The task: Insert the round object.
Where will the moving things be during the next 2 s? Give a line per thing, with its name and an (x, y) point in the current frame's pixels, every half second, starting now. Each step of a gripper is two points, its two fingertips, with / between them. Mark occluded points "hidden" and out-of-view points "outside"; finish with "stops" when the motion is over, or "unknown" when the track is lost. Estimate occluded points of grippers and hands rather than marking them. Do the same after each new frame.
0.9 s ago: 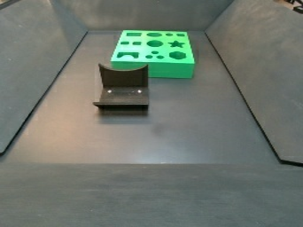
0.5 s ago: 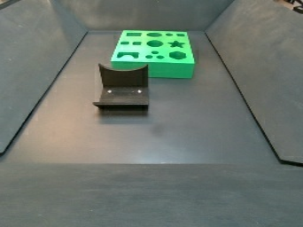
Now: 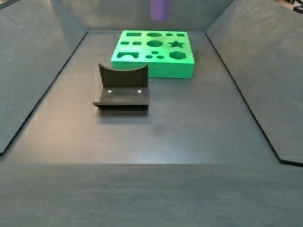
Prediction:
purple cylinder: (160, 0) (152, 18) (154, 27) (155, 35) (156, 40)
robot gripper: outside (143, 16)/(162, 16) (144, 24)/(163, 24) (145, 33)/(164, 33) (146, 38)/(165, 38)

